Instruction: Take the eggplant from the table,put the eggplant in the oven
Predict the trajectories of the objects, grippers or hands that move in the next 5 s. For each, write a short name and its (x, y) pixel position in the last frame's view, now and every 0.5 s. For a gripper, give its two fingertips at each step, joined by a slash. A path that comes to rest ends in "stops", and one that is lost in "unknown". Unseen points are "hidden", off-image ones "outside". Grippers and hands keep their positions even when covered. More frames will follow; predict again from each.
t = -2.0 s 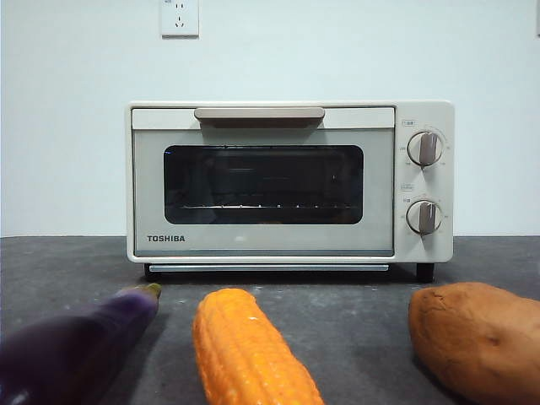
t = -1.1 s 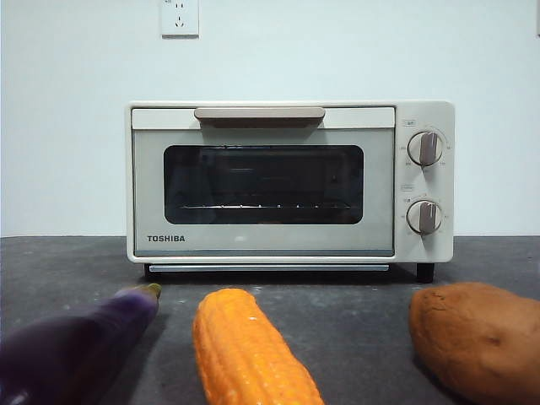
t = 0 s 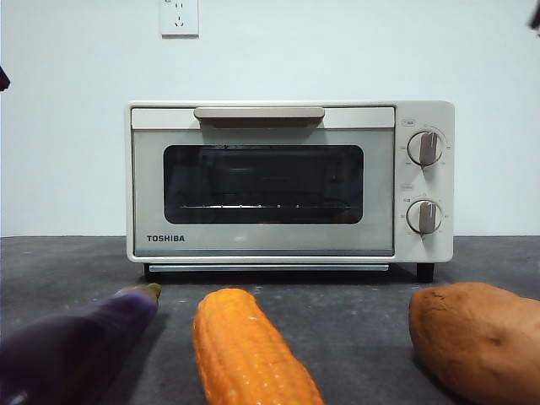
purple eggplant: (72, 354) (72, 354) (72, 354) (72, 354) (74, 355) (119, 274) (173, 169) hidden hidden hidden hidden
oven door with glass window: (263, 181) (263, 181) (263, 181) (263, 181) (263, 181) (263, 181) (263, 181) (263, 181) (263, 181) (263, 184) (260, 199)
left gripper: (7, 87)/(9, 82) (12, 88)/(15, 82) (12, 88)/(15, 82) (8, 89)/(12, 84) (2, 92)/(4, 87) (1, 70)/(4, 65) (30, 41)/(33, 37) (105, 44)/(109, 39) (203, 67)/(208, 64) (236, 112)/(243, 111) (217, 129)/(226, 127)
right gripper: outside (399, 20)/(445, 80) (228, 75)/(304, 132) (95, 205)/(208, 229) (36, 326)/(140, 324) (48, 287)/(119, 280) (67, 209)/(138, 201) outside outside outside outside

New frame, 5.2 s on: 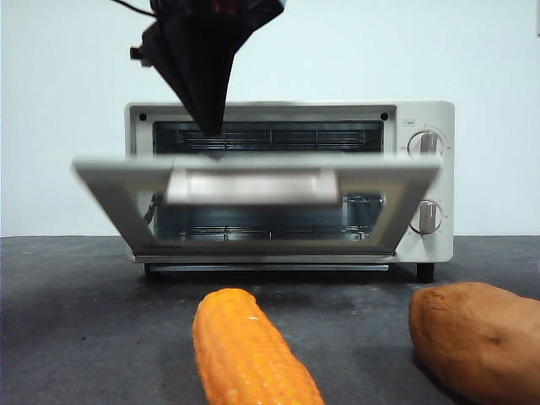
purple eggplant: hidden hidden (373, 31) (305, 156) (292, 187) (291, 192) stops
oven door with glass window: (259, 204) (259, 275) stops
left gripper: (210, 135)/(219, 132) (215, 95)/(224, 93) (96, 86)/(104, 82) (18, 118)/(25, 113) (9, 129)/(17, 123) (12, 128)/(20, 122) (13, 127)/(21, 121) (23, 145)/(31, 139) (37, 191)/(44, 185) (56, 256)/(63, 249) (81, 293)/(88, 285)
right gripper: outside outside (292, 44)/(294, 51) (259, 170)/(261, 174) (254, 199)/(256, 202) (252, 199)/(253, 204) (249, 197)/(250, 204) (243, 135)/(242, 141) (239, 78)/(236, 82) outside outside

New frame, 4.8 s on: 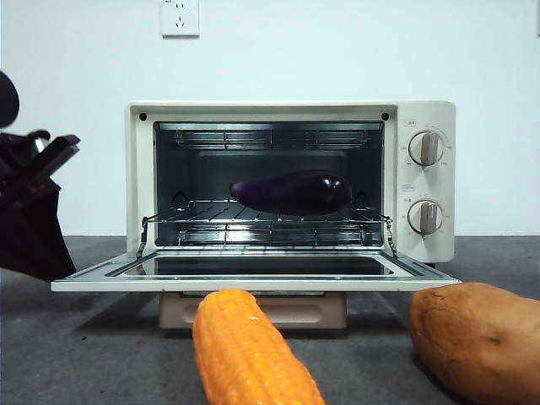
purple eggplant: (294, 193) (295, 192) (293, 187) (285, 185) stops
oven door with glass window: (259, 275) (260, 272) (263, 235) (264, 182) stops
left gripper: (72, 287)/(79, 279) (92, 301)/(99, 293) (114, 242)/(119, 234) (146, 117)/(150, 112) (107, 70)/(112, 66) outside outside outside outside outside outside
right gripper: outside outside outside outside outside (451, 70)/(458, 71) (505, 79)/(510, 88) (535, 42)/(537, 52) (537, 31)/(538, 41) (537, 25)/(538, 35) (537, 24)/(538, 34)

